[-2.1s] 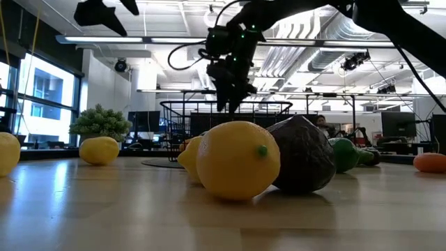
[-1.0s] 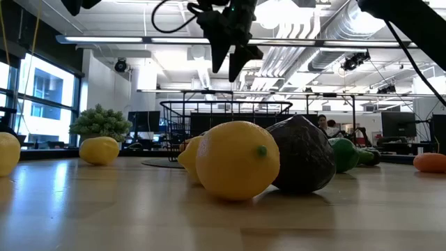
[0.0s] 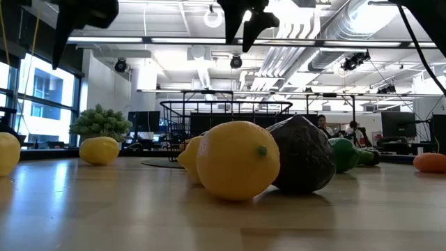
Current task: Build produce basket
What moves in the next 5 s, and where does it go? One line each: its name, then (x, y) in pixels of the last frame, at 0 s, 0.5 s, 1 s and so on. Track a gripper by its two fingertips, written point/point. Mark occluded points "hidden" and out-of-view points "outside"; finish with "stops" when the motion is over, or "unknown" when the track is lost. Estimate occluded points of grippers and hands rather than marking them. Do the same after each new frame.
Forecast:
yellow lemon: (1, 154) (1, 154) (1, 154) (1, 154) (1, 154) (86, 112) (164, 74) (189, 84) (200, 104) (201, 125) (201, 125)
robot's left gripper: (60, 77)/outside (47, 121)/outside (33, 151)/outside (36, 168)/outside (25, 168)/outside (106, 120)/(84, 121) (181, 70)/(177, 69) (203, 68)/(206, 67) (201, 103)/(206, 103) (202, 121)/(207, 121) (202, 122)/(209, 122)
robot's right gripper: (231, 44)/(245, 51) (235, 45)/(249, 52) (235, 43)/(249, 51) (235, 42)/(250, 50) (239, 40)/(253, 47) (252, 32)/(265, 37) (263, 39)/(273, 42) (267, 48)/(278, 49) (266, 56)/(277, 56) (271, 72)/(282, 72) (276, 76)/(289, 75)

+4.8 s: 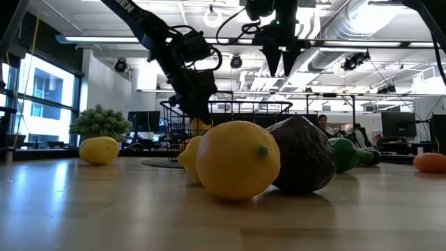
green lime: (339, 155) (339, 155) (339, 155) (339, 155) (339, 155) (339, 155) (339, 155) (339, 155) (342, 155) (347, 155) (323, 129)
robot's left gripper: (202, 121)/(208, 122) (201, 120)/(209, 121) (197, 98)/(203, 99) (181, 77)/(187, 75) (167, 48)/(173, 44) (161, 44)/(166, 39) (161, 43)/(166, 37) (161, 43)/(166, 37) (161, 43)/(167, 37) (158, 44)/(164, 41) (153, 46)/(160, 45)
robot's right gripper: (274, 76)/(286, 76) (278, 74)/(291, 73) (275, 67)/(289, 66) (272, 46)/(287, 49) (306, 53)/(322, 57) (326, 71)/(345, 77) (326, 97)/(346, 104) (324, 128)/(347, 137) (325, 145)/(349, 155) (331, 153)/(351, 161) (315, 132)/(330, 141)

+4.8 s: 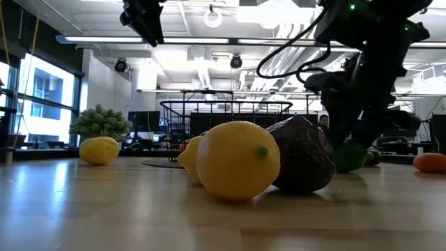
green lime: (347, 155) (286, 92) (247, 61) (231, 75) (222, 107) hidden hidden hidden hidden hidden hidden
robot's left gripper: (154, 45)/(161, 44) (151, 47)/(158, 47) (149, 49)/(157, 49) (151, 49)/(158, 48) (153, 49)/(160, 47) (154, 49)/(161, 45) (150, 49)/(160, 46) (128, 53)/(142, 48) (102, 80)/(121, 78) (97, 113)/(119, 111) (98, 126)/(119, 124)
robot's right gripper: (333, 153)/(348, 159) (278, 88)/(290, 100) (243, 57)/(250, 67) (225, 72)/(232, 79) (218, 104)/(225, 110) (218, 109)/(228, 117) (222, 95)/(232, 102) (228, 91)/(238, 98) (232, 94)/(242, 100) (235, 96)/(245, 102) (235, 96)/(245, 102)

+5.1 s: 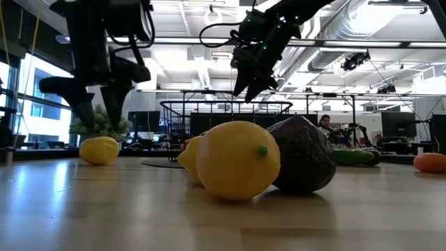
yellow lemon: (99, 151) (100, 151) (100, 149) (130, 121) (161, 94) (186, 77) (195, 102) (187, 145) stops
robot's left gripper: (95, 131)/(117, 129) (93, 152)/(114, 154) (95, 157)/(110, 159) (130, 117)/(142, 114) (165, 86)/(173, 81) (189, 83)/(196, 78) (195, 109)/(201, 106) (197, 107)/(205, 102) (202, 87)/(211, 81) (201, 82)/(210, 77) (199, 77)/(208, 72)
robot's right gripper: (235, 96)/(245, 102) (234, 95)/(245, 102) (237, 92)/(248, 100) (241, 80)/(252, 89) (246, 70)/(259, 80) (267, 75)/(284, 81) (295, 78)/(315, 78) (316, 76)/(337, 72) (353, 104)/(373, 94) (374, 114)/(399, 111) (402, 136)/(433, 135)

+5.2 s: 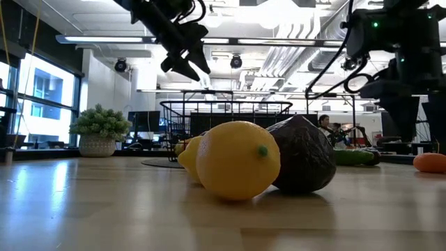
orange carrot: (432, 162) (419, 153) (406, 144) (393, 135) (341, 92) (288, 50) (269, 59) (258, 79) (246, 100) hidden hidden
robot's left gripper: (199, 78)/(208, 72) (201, 77)/(210, 71) (201, 77)/(210, 71) (195, 79)/(205, 74) (179, 72)/(189, 68) (169, 78)/(179, 75) (166, 81)/(177, 77) (168, 81)/(179, 76) (180, 75)/(191, 68) (190, 65)/(200, 52) (193, 60)/(200, 46)
robot's right gripper: (408, 142)/(440, 141) (413, 164)/outside (429, 172)/outside (381, 139)/(398, 142) (313, 81)/(325, 89) (273, 43)/(281, 52) (249, 44)/(254, 52) (239, 85)/(245, 91) (236, 104)/(242, 109) (236, 104)/(243, 112) (236, 95)/(245, 105)

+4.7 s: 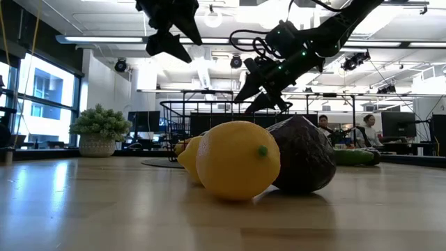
robot's left gripper: (191, 63)/(201, 48) (194, 60)/(199, 47) (201, 54)/(195, 45) (201, 54)/(198, 49) (214, 48)/(201, 42) (228, 93)/(208, 91) (230, 119)/(212, 119) (229, 132)/(210, 135) (226, 143)/(207, 147) (227, 150)/(210, 155) (222, 155)/(210, 159)
robot's right gripper: (234, 103)/(244, 112) (239, 82)/(249, 94) (253, 64)/(264, 77) (252, 55)/(264, 69) (253, 56)/(266, 71) (254, 57)/(267, 72) (256, 58)/(269, 74) stops

